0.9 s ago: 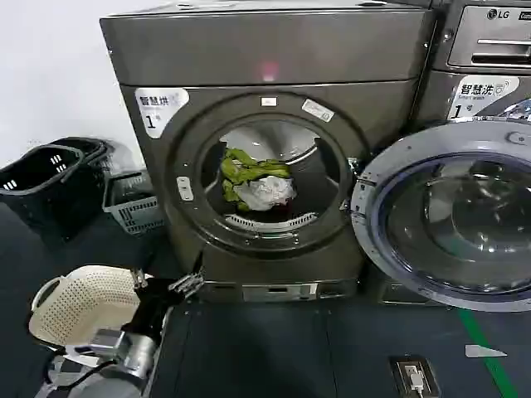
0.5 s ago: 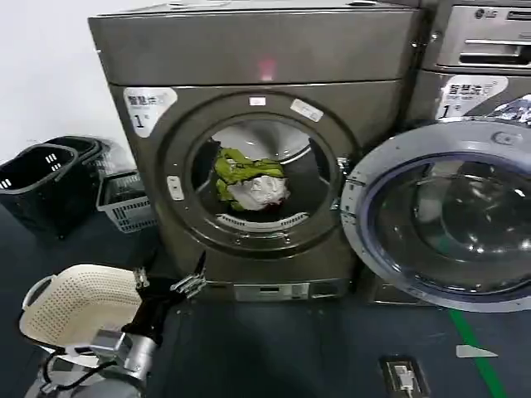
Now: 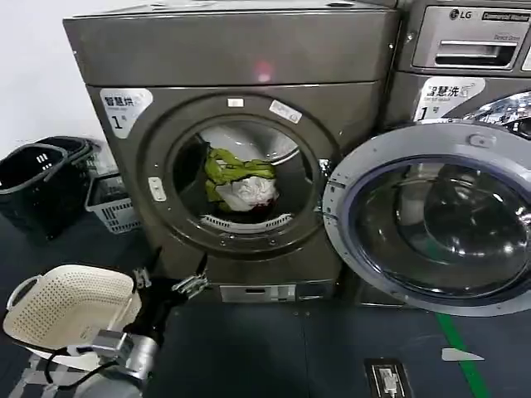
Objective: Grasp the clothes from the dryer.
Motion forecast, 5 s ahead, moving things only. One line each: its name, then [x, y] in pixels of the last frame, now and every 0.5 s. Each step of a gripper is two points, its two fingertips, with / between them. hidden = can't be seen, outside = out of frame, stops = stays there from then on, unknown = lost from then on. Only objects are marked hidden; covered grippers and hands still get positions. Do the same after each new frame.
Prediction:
white garment: [246, 193] [233, 195] [234, 200] [230, 207] [225, 217] [222, 228] [220, 238] [218, 249] [217, 253] stops
green garment: [236, 173] [224, 172] [225, 177] [221, 183] [215, 189] [213, 192] hidden hidden hidden hidden hidden
black robot gripper: [160, 246]/[207, 252] [163, 245]/[208, 250] [165, 244]/[211, 251] [166, 244]/[211, 250] [165, 244]/[211, 250] [165, 244]/[211, 250] [165, 243]/[210, 250] [164, 243]/[209, 250] [171, 239]/[213, 246] [182, 233]/[220, 239] [192, 227]/[227, 233]

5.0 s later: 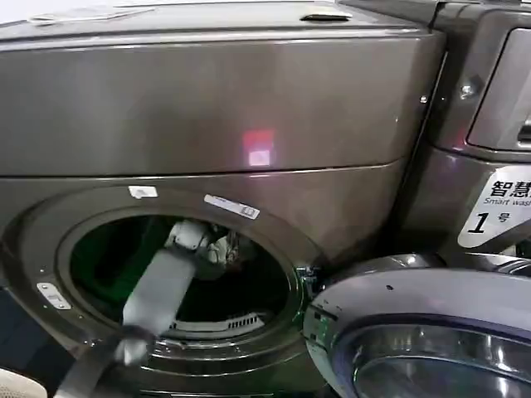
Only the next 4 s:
white garment: [217, 254] [218, 255] [217, 255] [218, 257] [221, 249] [219, 239] [209, 227] [210, 233] [208, 235]
black robot gripper: [192, 227]/[227, 233] [199, 235]/[232, 241] [208, 240]/[221, 242] [210, 240]/[216, 242] [209, 230]/[215, 231] [206, 219]/[212, 221] [200, 209]/[206, 211] [199, 219]/[205, 220] [197, 221]/[203, 222]

